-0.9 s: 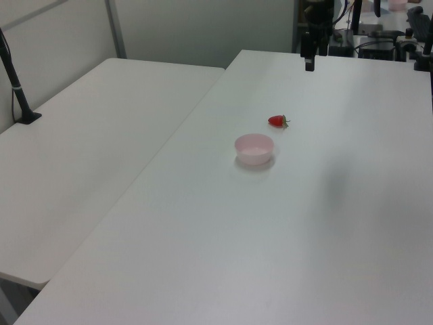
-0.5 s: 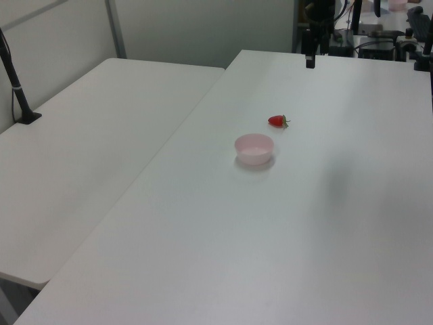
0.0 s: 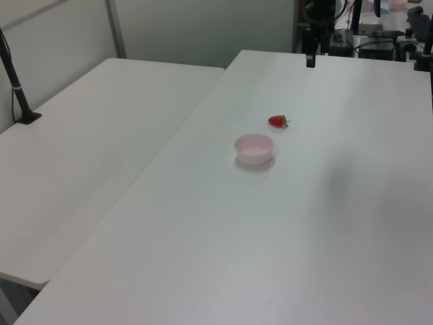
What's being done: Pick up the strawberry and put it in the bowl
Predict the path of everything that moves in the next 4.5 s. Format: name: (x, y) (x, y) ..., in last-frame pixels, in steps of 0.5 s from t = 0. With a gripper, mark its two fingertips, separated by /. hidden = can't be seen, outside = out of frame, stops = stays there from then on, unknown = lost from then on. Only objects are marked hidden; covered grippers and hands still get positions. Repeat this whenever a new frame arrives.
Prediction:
red strawberry: (278, 121) (278, 121) (278, 121) (278, 121) (278, 121) (276, 117) (274, 112) (266, 126) (257, 143) (252, 149)
gripper: (324, 53)/(311, 67) (324, 48)/(310, 60) (307, 67)/(292, 79) (290, 104)/(274, 114) (286, 112)/(273, 121) (282, 117)/(274, 123) (279, 105)/(272, 110) (269, 124)/(262, 131) (262, 138)/(255, 146) (270, 117)/(256, 132)

